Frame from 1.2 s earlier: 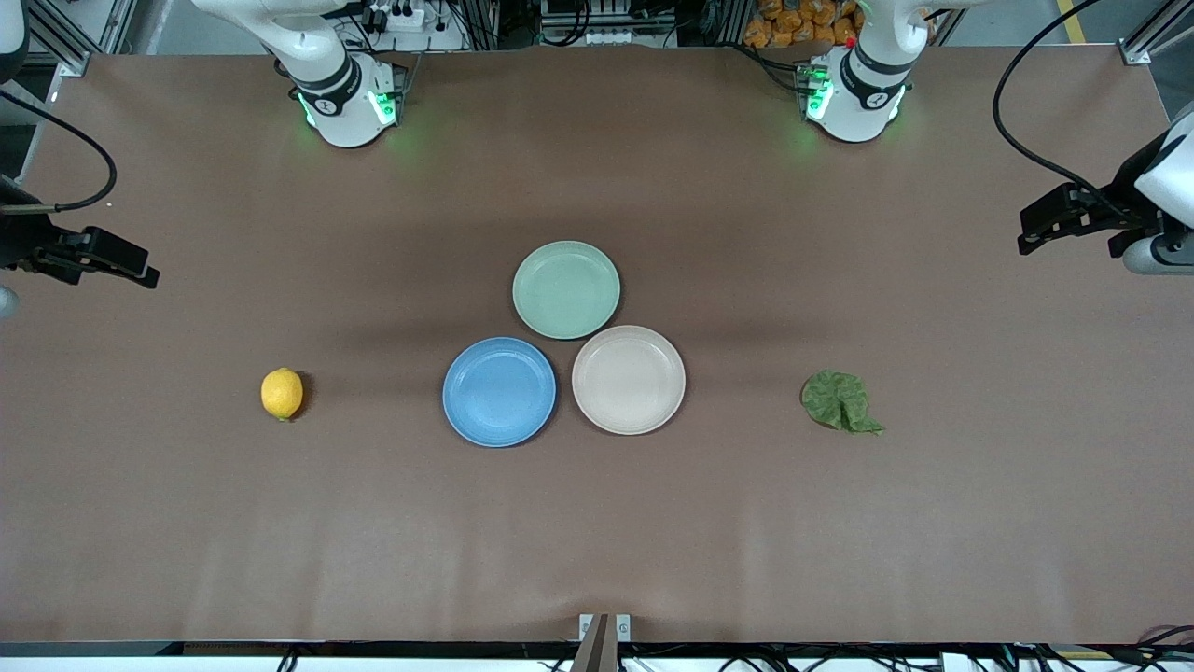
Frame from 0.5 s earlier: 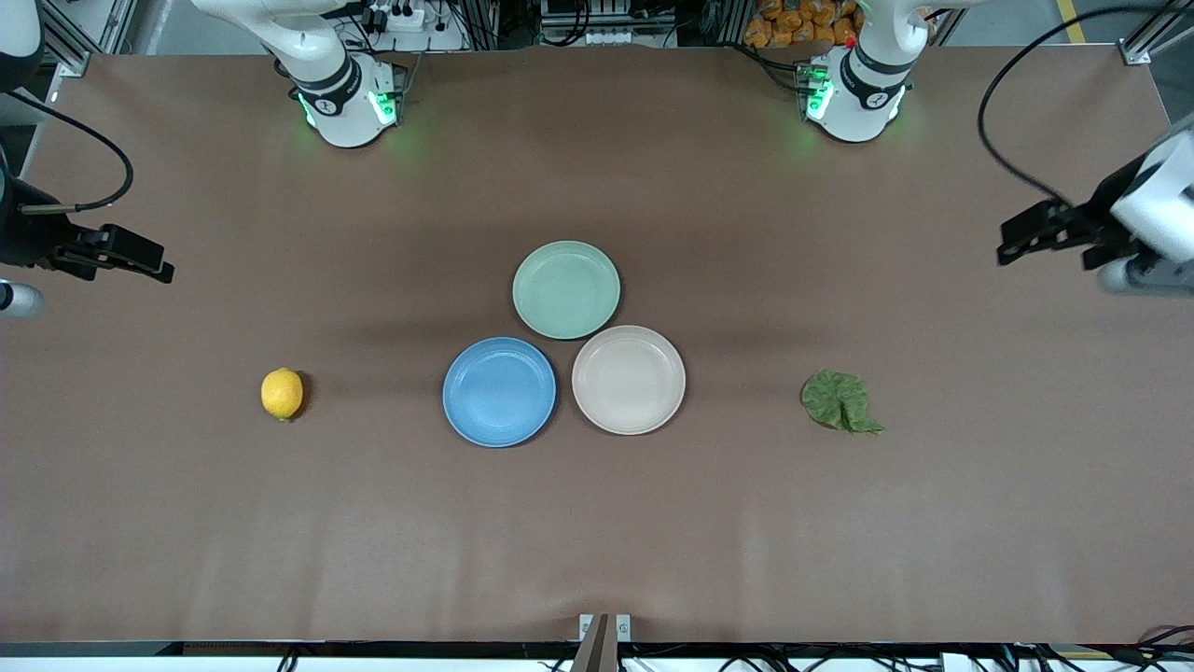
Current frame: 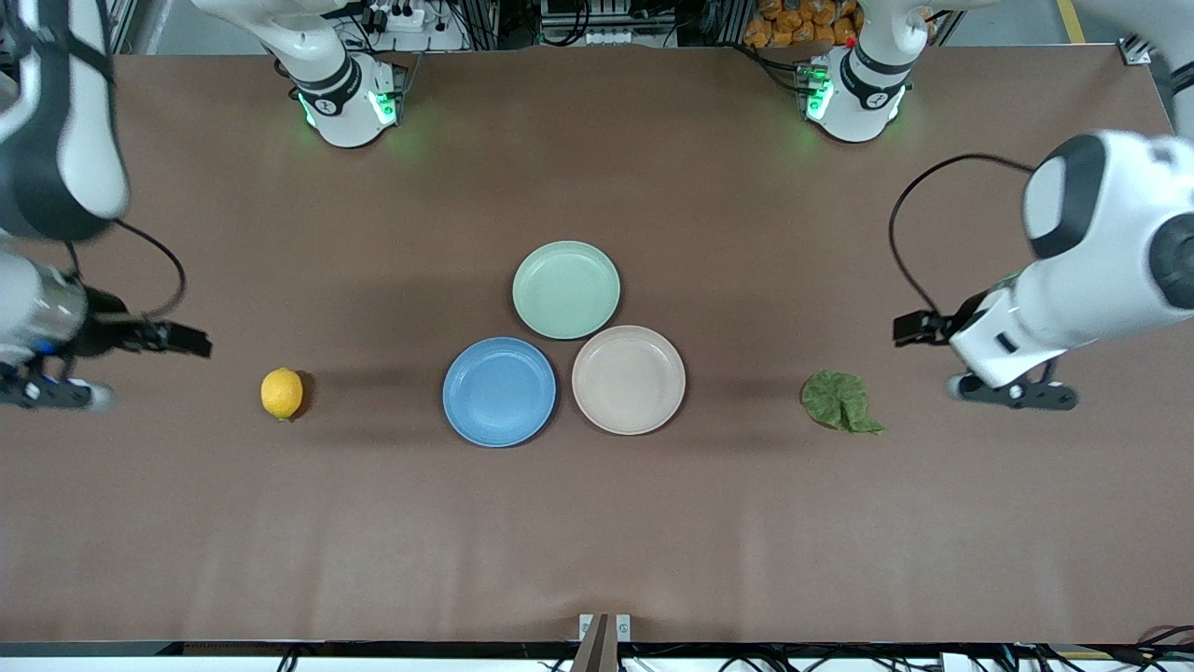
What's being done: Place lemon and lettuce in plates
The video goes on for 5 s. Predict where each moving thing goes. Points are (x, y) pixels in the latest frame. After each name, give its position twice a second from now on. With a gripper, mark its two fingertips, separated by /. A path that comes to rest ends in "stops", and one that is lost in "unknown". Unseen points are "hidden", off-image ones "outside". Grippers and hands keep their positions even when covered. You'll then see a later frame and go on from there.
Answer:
yellow lemon: (282, 394) (282, 394) (282, 394) (283, 394) (311, 395) (402, 392) (474, 391) (485, 398) stops
green lettuce leaf: (840, 401) (840, 401) (840, 401) (841, 402) (840, 406) (830, 411) (778, 406) (691, 381) (650, 371) stops
robot's left gripper: (899, 342)/(962, 349) (831, 371)/(885, 378) (819, 387)/(869, 394) (828, 395)/(855, 399) (844, 399)/(845, 400) (845, 401)/(846, 401) (772, 386)/(773, 386) (664, 358)/(665, 357) (638, 365)/(655, 361) (707, 374)/(770, 370) (878, 351)/(950, 346)
robot's right gripper: (145, 348)/(209, 353) (209, 406)/(263, 410) (239, 402)/(289, 402) (252, 402)/(299, 402) (278, 407)/(311, 406) (357, 407)/(389, 412) (462, 397)/(492, 404) (462, 399)/(500, 409) (438, 411)/(486, 424) (272, 389)/(324, 401) (115, 291)/(185, 297)

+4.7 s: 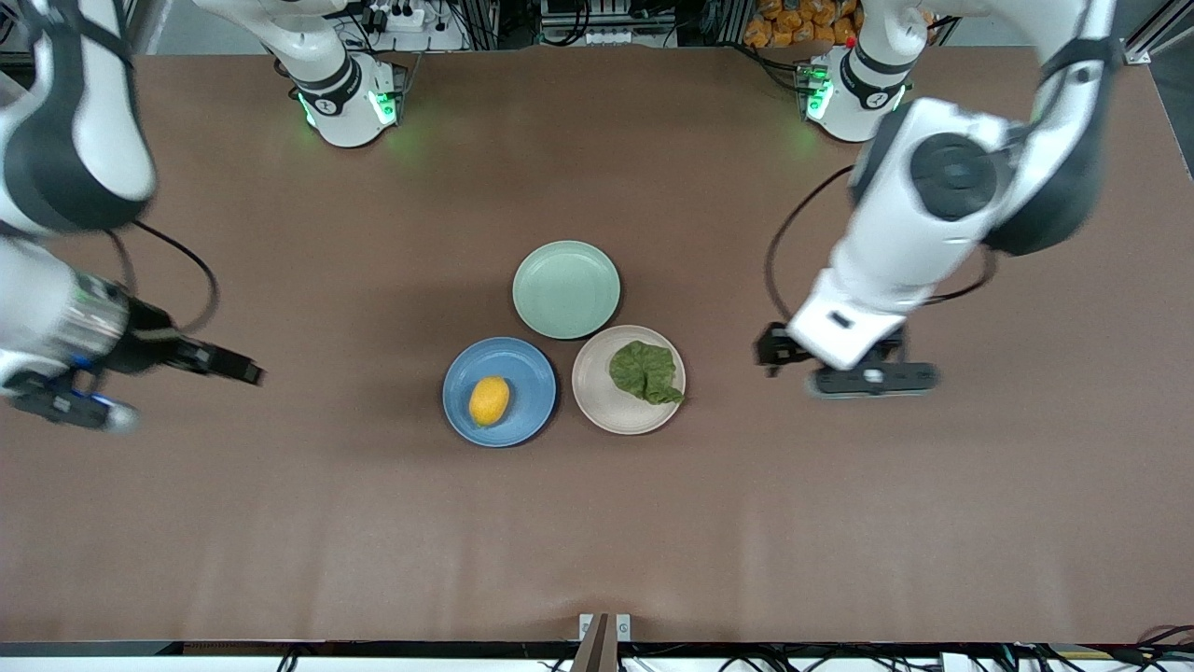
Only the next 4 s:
robot's left gripper: (776, 370)/(844, 367) (925, 331)/(999, 323) (961, 304)/(1038, 297) (968, 299)/(1046, 292) (970, 288)/(1048, 281) (965, 279)/(1042, 276) (973, 278)/(1051, 276) stops
robot's right gripper: (197, 361)/(253, 373) (98, 269)/(170, 274) stops

